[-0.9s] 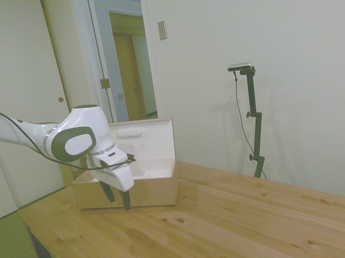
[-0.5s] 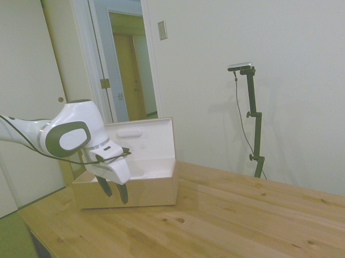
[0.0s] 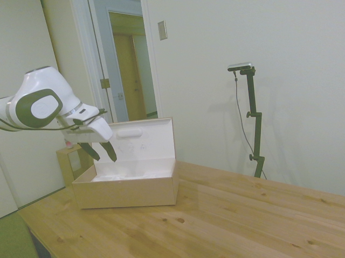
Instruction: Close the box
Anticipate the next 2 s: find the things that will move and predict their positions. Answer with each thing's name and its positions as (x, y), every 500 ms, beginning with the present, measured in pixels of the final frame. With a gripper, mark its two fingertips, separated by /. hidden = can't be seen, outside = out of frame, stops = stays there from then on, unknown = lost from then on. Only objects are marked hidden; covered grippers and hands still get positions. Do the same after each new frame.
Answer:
white robot gripper with black fingers: (98, 160)/(115, 161) (100, 133)/(118, 128) (109, 125)/(125, 119) (118, 117)/(133, 110) (121, 119)/(136, 111)

